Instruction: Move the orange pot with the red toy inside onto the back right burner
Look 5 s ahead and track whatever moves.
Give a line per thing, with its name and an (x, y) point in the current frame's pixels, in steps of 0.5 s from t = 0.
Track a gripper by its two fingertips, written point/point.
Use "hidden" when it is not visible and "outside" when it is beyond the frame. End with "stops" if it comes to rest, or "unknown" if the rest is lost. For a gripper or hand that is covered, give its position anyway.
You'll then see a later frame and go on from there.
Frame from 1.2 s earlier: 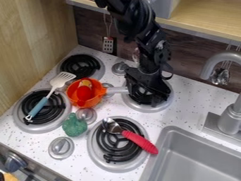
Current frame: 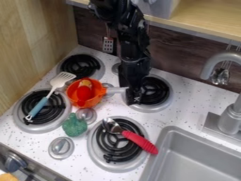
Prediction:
orange pot with gray handle: (91, 93) (91, 93) (91, 93) (91, 93) (91, 93) (92, 93) (95, 93) (96, 94) (96, 92) (104, 93) (118, 93)
red toy bottle with yellow label: (84, 92) (84, 92) (84, 92) (84, 92) (85, 92) (86, 92) (88, 92) (90, 92) (90, 90) (97, 91) (110, 91)
black robot gripper: (123, 89)/(133, 104) (119, 87)/(127, 102) (115, 84)/(121, 99) (111, 85)/(116, 101) (111, 87)/(113, 98) (112, 89)/(113, 97) (114, 91)/(114, 99) (114, 96)/(112, 104) (111, 95)/(108, 103) (117, 96)/(114, 104) (132, 96)/(129, 104)

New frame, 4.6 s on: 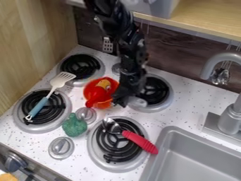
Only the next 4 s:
orange pot with gray handle: (107, 94) (121, 93) (136, 93) (142, 93) (146, 93) (154, 88) (153, 86) stops
red toy bottle with yellow label: (99, 92) (113, 90) (127, 89) (134, 89) (136, 90) (144, 84) (145, 81) stops
black robot gripper: (119, 97)/(116, 104) (135, 96)/(132, 103) (151, 94)/(148, 102) (155, 94)/(153, 103) (158, 97)/(154, 105) (161, 94)/(157, 101) (159, 96)/(154, 103) (161, 98)/(155, 106) (161, 97)/(153, 107)

